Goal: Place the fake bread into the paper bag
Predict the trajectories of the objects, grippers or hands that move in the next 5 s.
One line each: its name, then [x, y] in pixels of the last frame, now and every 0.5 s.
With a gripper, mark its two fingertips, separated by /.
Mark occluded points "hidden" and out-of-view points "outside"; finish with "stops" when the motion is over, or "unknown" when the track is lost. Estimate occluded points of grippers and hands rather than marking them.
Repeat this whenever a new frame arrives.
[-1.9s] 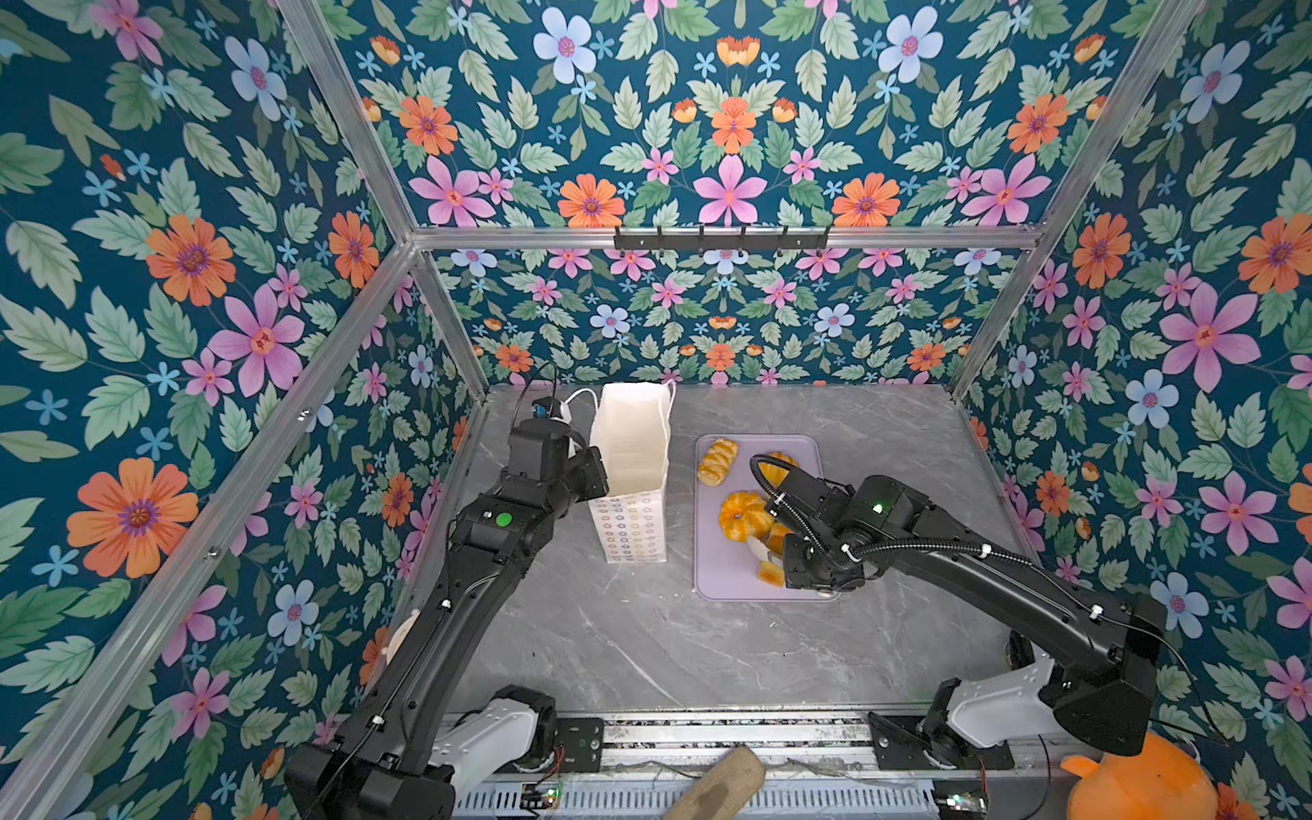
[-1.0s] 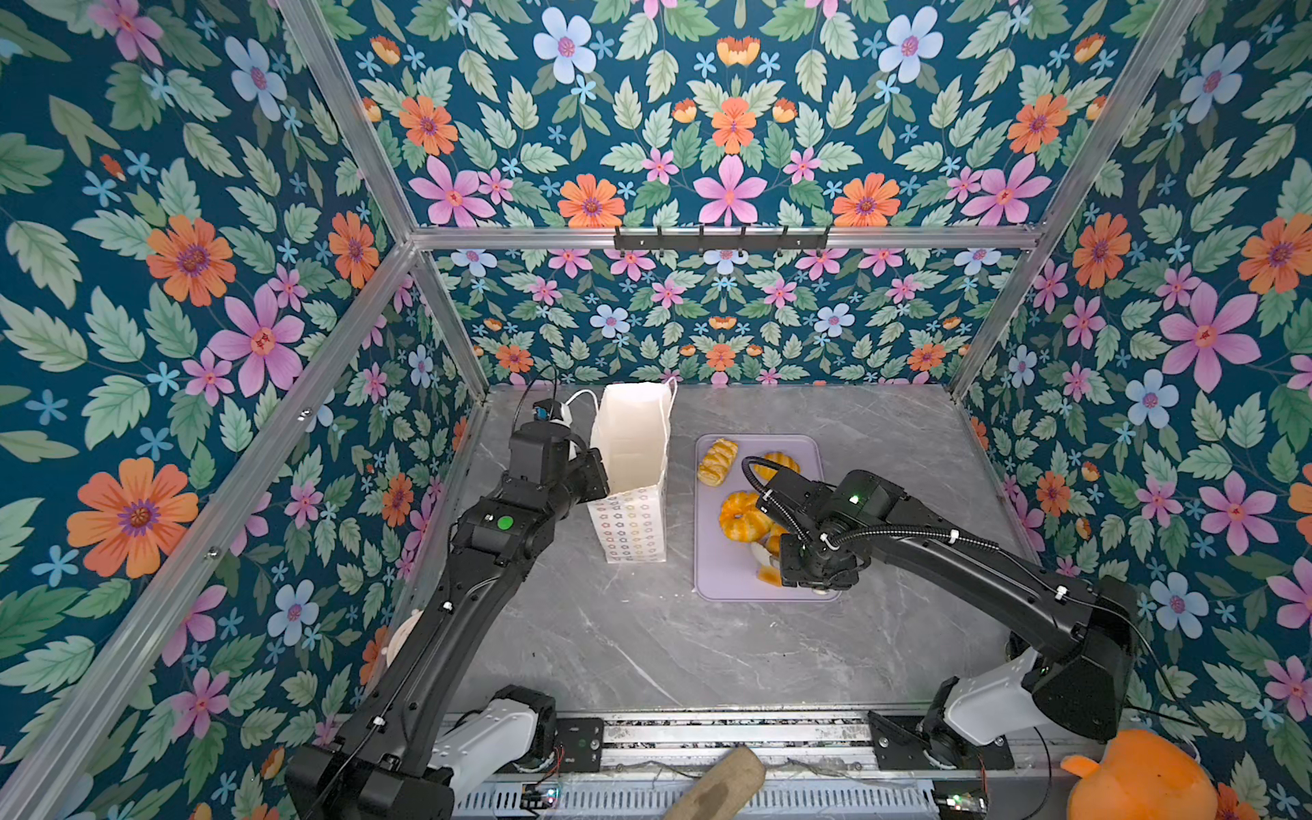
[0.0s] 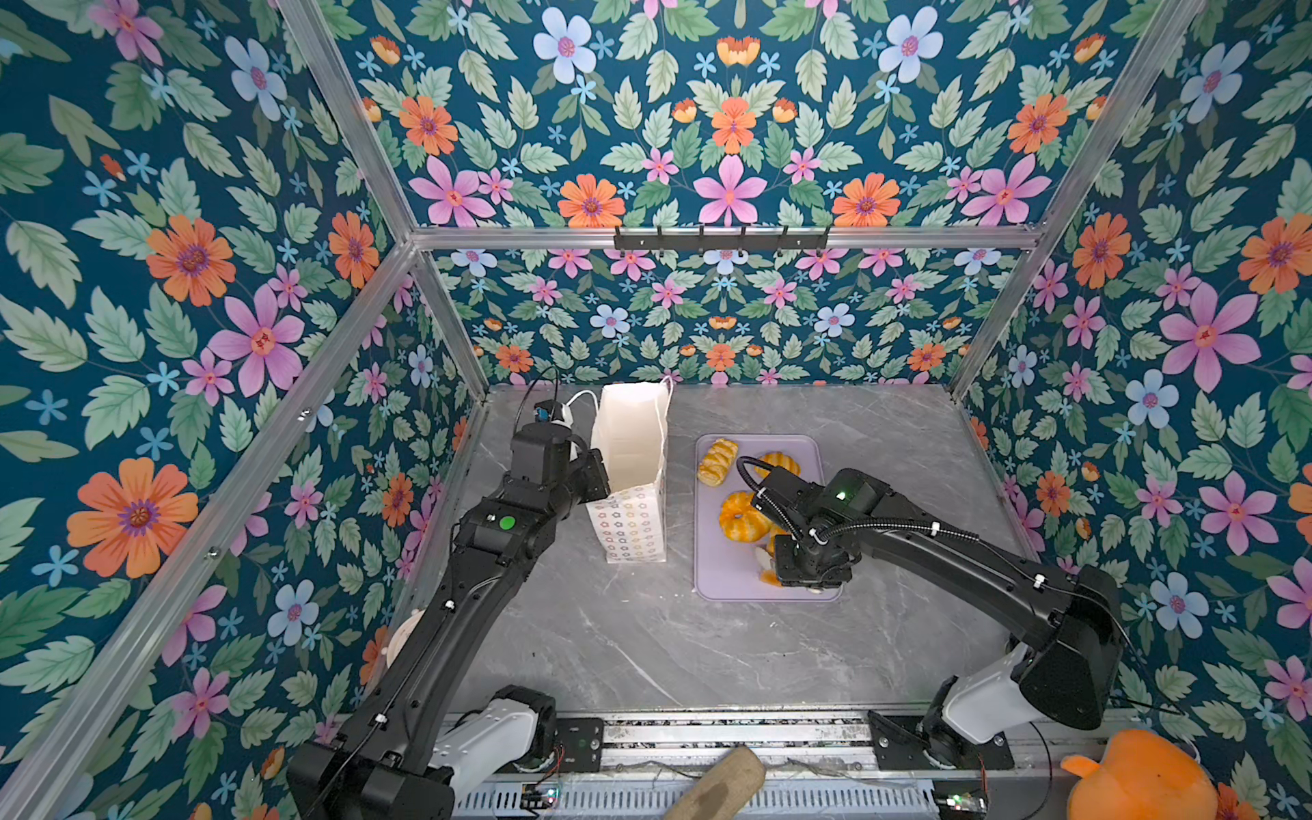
wide ridged golden bread: [779, 560] [785, 562] [785, 562] [785, 562] [787, 543] [761, 457] [703, 418] [672, 412] [672, 418] [670, 433] [668, 447]
robot's left gripper: [599, 460]/[599, 460] [600, 459]/[600, 459] [601, 459]/[601, 459] [601, 459]/[601, 459] [600, 459]/[600, 459] [601, 455]/[601, 455] [606, 452]/[606, 452] [613, 451]/[613, 451] stops
robot's right gripper: [788, 581]/[810, 581] [797, 589]/[823, 586] [792, 572]/[819, 570] [793, 576]/[815, 574] [801, 561]/[818, 559] [795, 498]/[812, 496] [759, 465]/[773, 464] [735, 457]/[748, 458] [715, 451]/[729, 452] [706, 463]/[720, 464] [699, 470]/[714, 471]

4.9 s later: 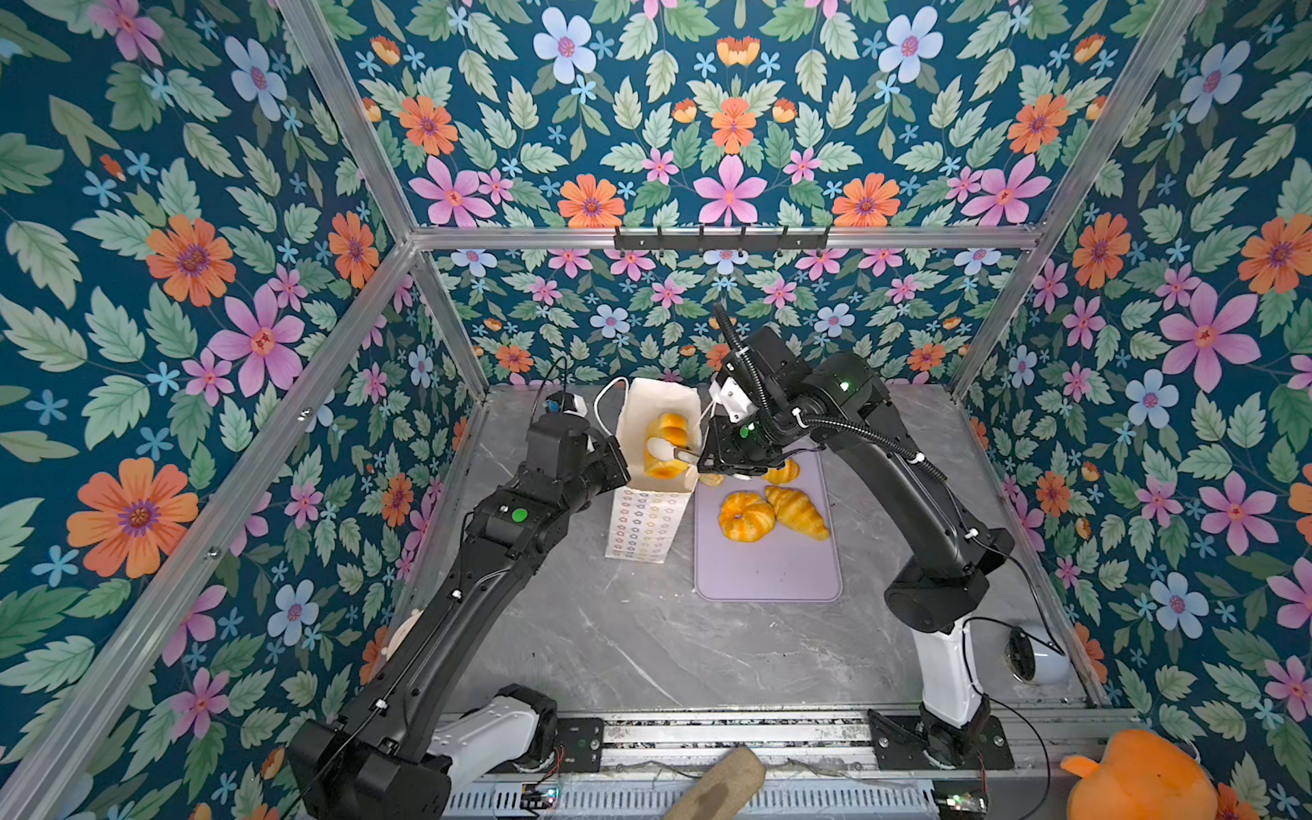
wide ridged golden bread: [668, 445] [664, 454] [657, 469] hidden hidden hidden hidden hidden [648, 492] stops
robot's right gripper: [700, 468]/[715, 469] [693, 474]/[710, 475] [690, 474]/[710, 475] [691, 465]/[712, 466] [706, 447]/[725, 449] [749, 445]/[767, 445] [825, 464]/[845, 464] [855, 501]/[877, 497] [848, 523]/[870, 514] [837, 524]/[857, 513] [835, 522]/[852, 509]

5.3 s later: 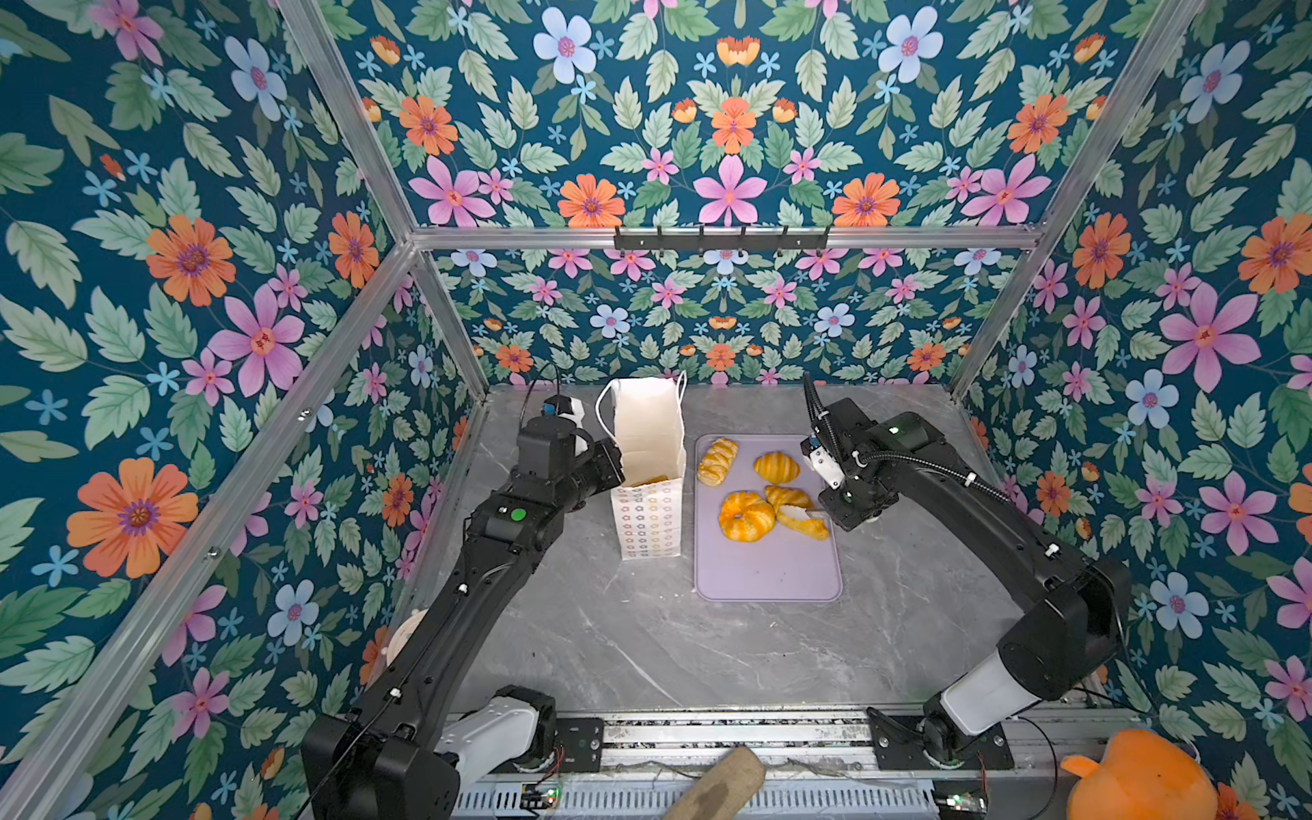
long croissant: [797, 512] [797, 512] [797, 512] [797, 512] [797, 512] [797, 512] [796, 508] [796, 501] [795, 475] [779, 425] [758, 379]
robot's right gripper: [837, 522]/[854, 509] [831, 523]/[850, 510] [832, 523]/[851, 510] [835, 532]/[854, 519] [840, 528]/[860, 515] [833, 531]/[851, 518] [828, 527]/[846, 515] [826, 524]/[842, 514] [835, 497]/[850, 488] [836, 469]/[852, 463] [823, 444]/[837, 441]

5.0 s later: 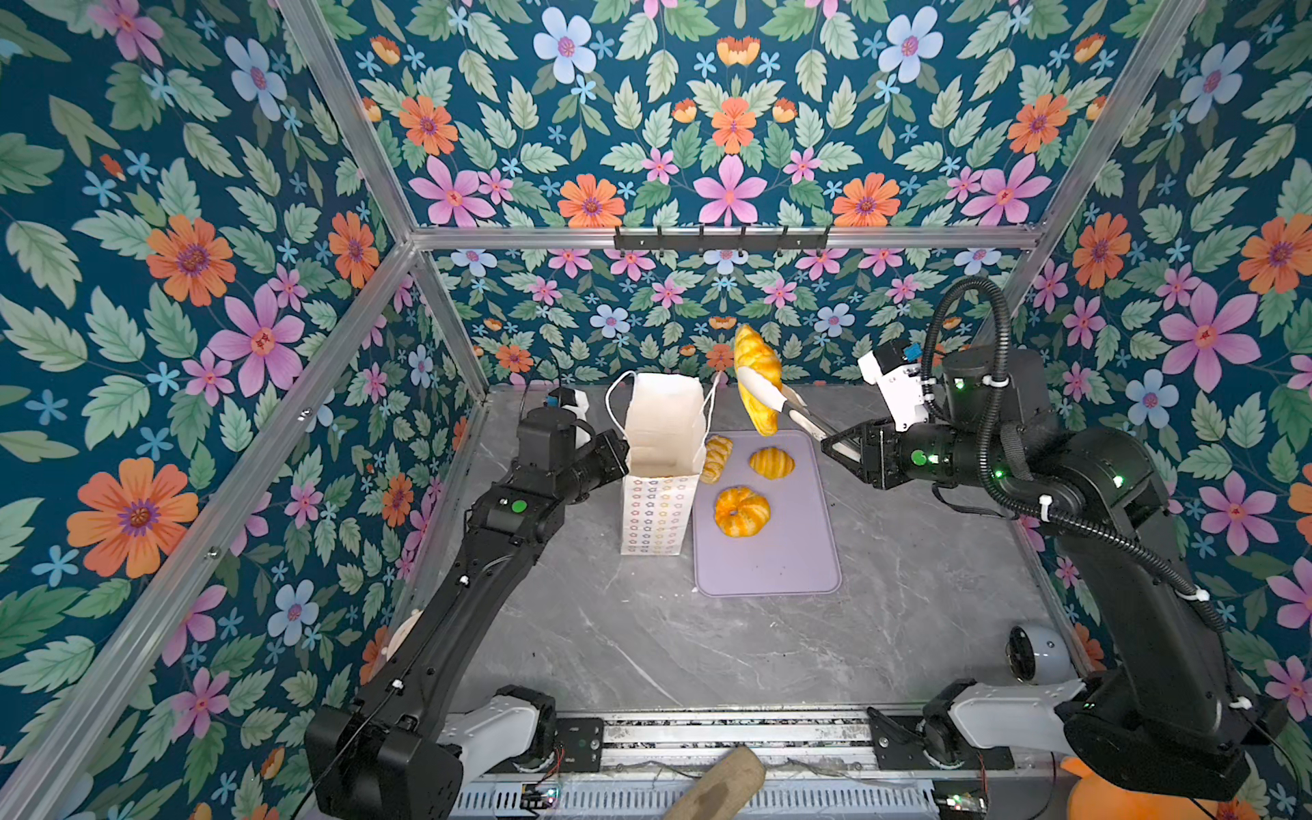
long croissant: [758, 379] [712, 370] [662, 367] [640, 360] [642, 377] [643, 398] [645, 420] [646, 437] hidden hidden hidden
robot's left gripper: [631, 443]/[631, 443] [611, 442]/[627, 435] [594, 451]/[615, 445] [600, 448]/[612, 445] stops
robot's right gripper: [823, 444]/[838, 441] [793, 435]/[805, 433] [732, 438]/[745, 434] [688, 429]/[704, 425] [671, 439]/[688, 436] [670, 460]/[687, 457] [661, 477]/[677, 474] [660, 479]/[679, 475] [654, 482]/[677, 477] [659, 477]/[685, 470] [676, 458]/[701, 449]

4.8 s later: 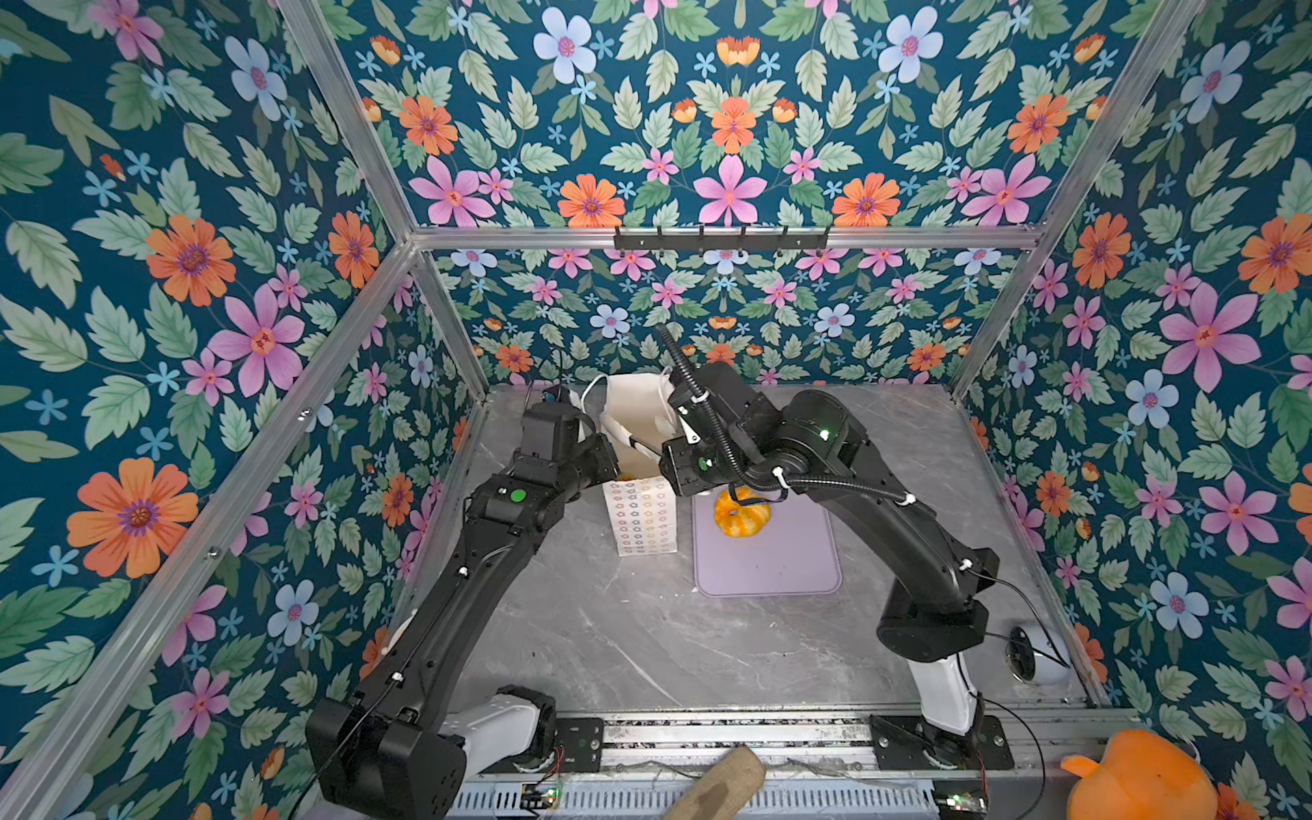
robot's right gripper: [663, 467]/[689, 459] [715, 455]/[740, 444] [812, 472]/[838, 464] [826, 511]/[851, 506] [803, 520]/[827, 515] [806, 501]/[829, 495] [813, 488]/[831, 477] [822, 476]/[835, 463] stops

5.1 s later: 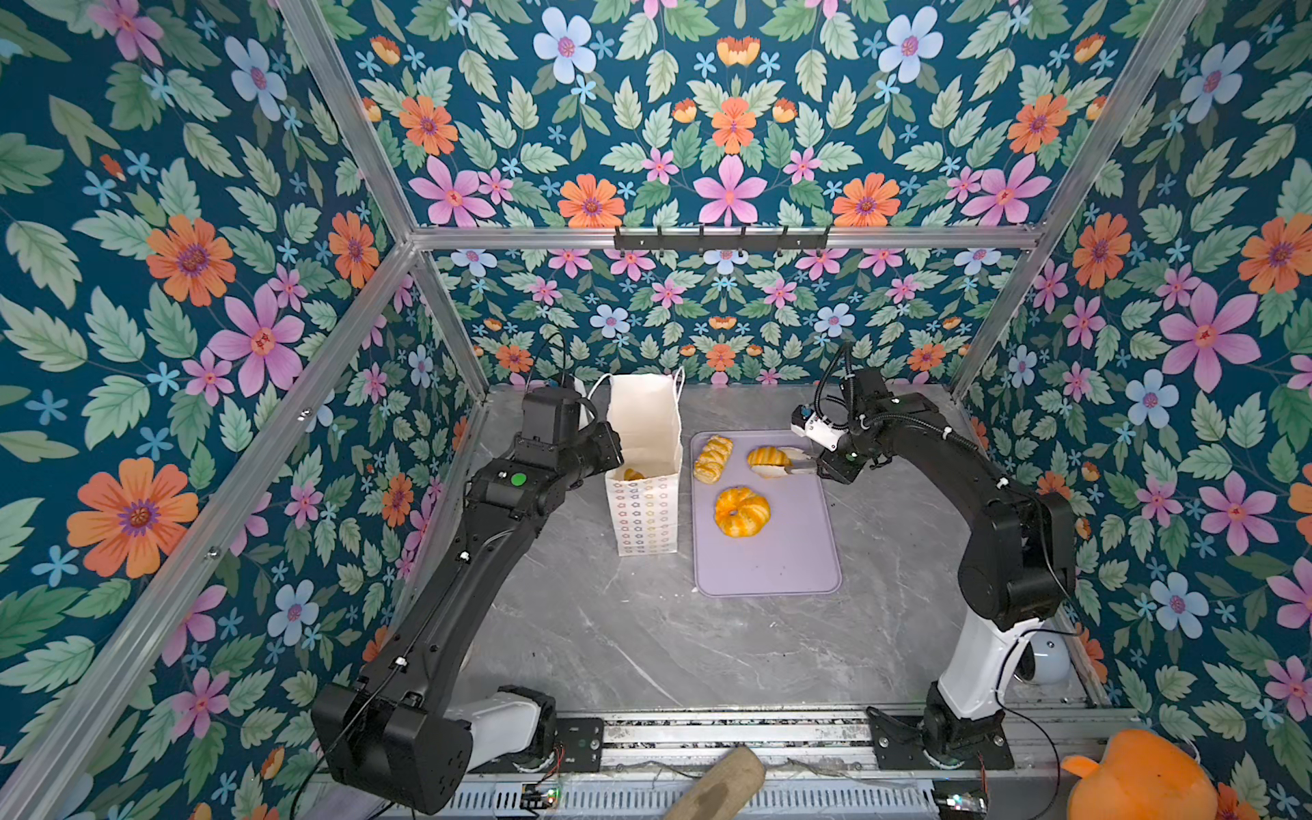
small striped oval bun: [769, 461] [769, 461] [770, 455] [776, 439] [770, 415] [741, 396] [706, 381] [671, 384] [636, 387] [638, 405] [647, 420]
robot's left gripper: [613, 438]/[622, 435] [613, 437]/[623, 434] [614, 436]/[623, 433] [613, 437]/[623, 433] [606, 431]/[620, 427] [578, 438]/[599, 433] [578, 449]/[600, 444] stops
robot's right gripper: [821, 475]/[830, 461] [820, 478]/[831, 463] [822, 475]/[831, 463] [825, 460]/[834, 448] [817, 443]/[830, 433] [800, 443]/[816, 433] [773, 442]/[789, 432] [723, 444]/[739, 436] [688, 446]/[705, 440] [673, 458]/[691, 452] [672, 470]/[689, 464]

